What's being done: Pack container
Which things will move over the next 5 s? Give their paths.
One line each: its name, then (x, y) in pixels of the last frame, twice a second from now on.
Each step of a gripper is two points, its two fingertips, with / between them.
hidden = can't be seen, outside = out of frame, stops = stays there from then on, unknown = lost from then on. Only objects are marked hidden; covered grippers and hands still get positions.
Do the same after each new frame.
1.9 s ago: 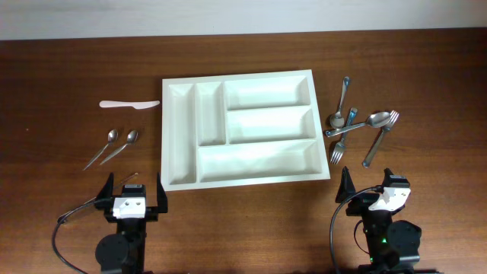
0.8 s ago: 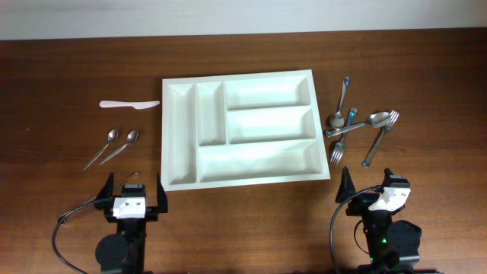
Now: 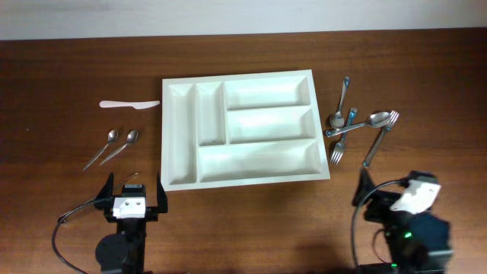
robot's right gripper: (366, 169)/(408, 177) (355, 120)/(399, 129) (361, 95)/(398, 107) (344, 106)/(376, 118) (338, 141)/(371, 155) (334, 115)/(364, 130) (338, 91)/(368, 104) (322, 93)/(353, 99) (322, 100)/(354, 104) (322, 103)/(349, 108) (328, 102)/(344, 105)

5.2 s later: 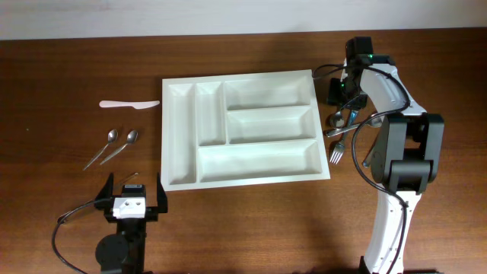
large metal spoon: (340, 105) (340, 105) (340, 105) (343, 98) (348, 85) (329, 68) (260, 63) (258, 80) (265, 92) (268, 100) (270, 100)
robot's right gripper: (330, 102)/(344, 105) (334, 105)/(344, 107) (339, 106)/(339, 106) (340, 108)/(340, 108) (345, 87)/(346, 87) (328, 63)/(328, 63) (263, 66)/(263, 65) (263, 82)/(263, 82) (265, 89)/(267, 82) (259, 84)/(272, 68) (283, 86)/(311, 74)

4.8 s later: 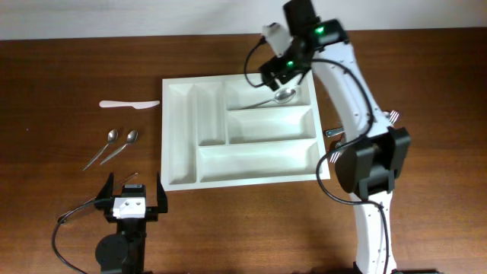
robot's right gripper: (267, 82)/(294, 64) (309, 81)/(339, 83) (352, 93)/(380, 108) (344, 109)/(363, 128) (345, 116)/(362, 135) (345, 116)/(362, 135) (348, 109)/(367, 128) (362, 109)/(377, 130) (356, 118)/(370, 139) (358, 125)/(362, 133) (360, 129)/(361, 129)

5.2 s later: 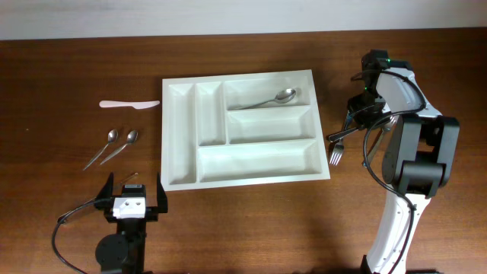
large metal spoon: (361, 127) (357, 100) (354, 72) (306, 65) (279, 76) (276, 86) (273, 93) (270, 99) stops
robot's right gripper: (361, 127)/(362, 128) (365, 110)/(365, 111) (366, 64)/(367, 64) (291, 57)/(291, 58) (286, 71)/(286, 71) (275, 79)/(278, 85) (273, 74)/(282, 85) (322, 86)/(349, 98) (339, 90)/(368, 101) (343, 90)/(367, 105) (357, 93)/(379, 110)

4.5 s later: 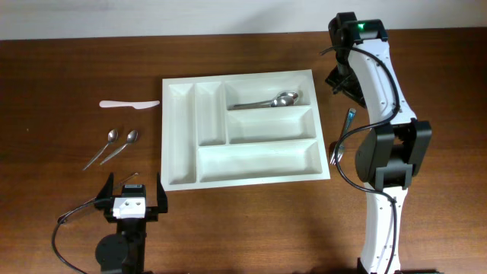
metal fork: (342, 138) (342, 138) (342, 138) (342, 138) (342, 138) (342, 138) (342, 138) (343, 138) (345, 135) (348, 130) (368, 127)
robot's right gripper: (343, 89)/(367, 105) (359, 93)/(381, 110) (381, 75)/(401, 95) (379, 78)/(401, 96) (359, 112)/(380, 128) (338, 122)/(354, 138) (338, 130)/(350, 142) (338, 137)/(347, 146) (341, 139)/(343, 141) (344, 134)/(344, 134) (367, 127)/(367, 127)

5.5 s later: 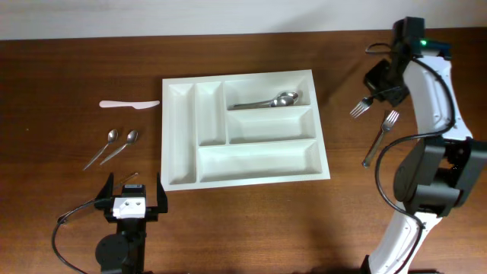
metal fork: (377, 94) (324, 96) (287, 110) (275, 128) (273, 131) stops
metal fork: (381, 138) (381, 138) (381, 138) (381, 138) (381, 138) (381, 138) (381, 138) (381, 138) (383, 134) (386, 127) (387, 124)
robot's right gripper: (374, 95)/(374, 95) (323, 96)/(323, 96) (279, 109)/(279, 109) (277, 133)/(278, 133) (267, 119)/(272, 127) (297, 112)/(312, 123) (359, 116)/(371, 130) (367, 136)/(374, 150) (370, 133)/(377, 145) (363, 130)/(383, 140) (376, 116)/(397, 125)

